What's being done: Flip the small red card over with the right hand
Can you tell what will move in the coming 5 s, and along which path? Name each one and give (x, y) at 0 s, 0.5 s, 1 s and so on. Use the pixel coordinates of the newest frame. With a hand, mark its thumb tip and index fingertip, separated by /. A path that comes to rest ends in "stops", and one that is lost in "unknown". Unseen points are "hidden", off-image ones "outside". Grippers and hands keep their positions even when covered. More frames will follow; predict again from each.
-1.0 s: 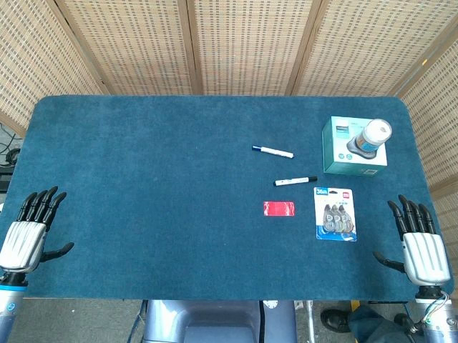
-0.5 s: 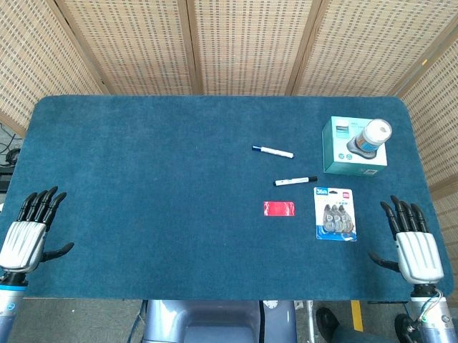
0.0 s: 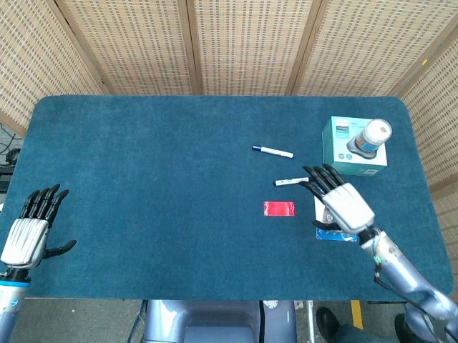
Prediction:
right robot hand: (314, 222)/(301, 183) (257, 188)/(248, 170) (254, 196)/(245, 179) (259, 201)/(247, 184) (263, 202)/(250, 185) (276, 194)/(265, 176) (258, 192)/(250, 177) (259, 200)/(244, 184) stops

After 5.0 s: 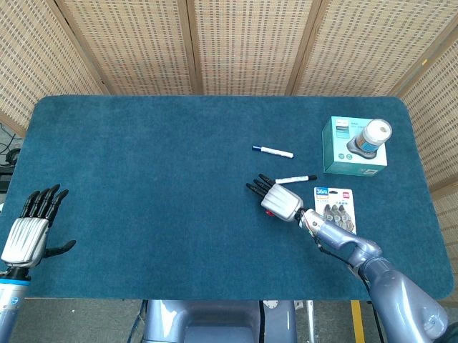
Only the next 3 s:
small red card with white back: (280, 209) (280, 209) (285, 209) (299, 209) (323, 206) (303, 199) (290, 216)
right robot hand: (262, 201)/(247, 184) (263, 201)/(247, 184) (271, 200)/(255, 182) (294, 201)/(279, 183) (321, 197)/(307, 175) (341, 201)/(327, 156) (366, 237)/(377, 186)

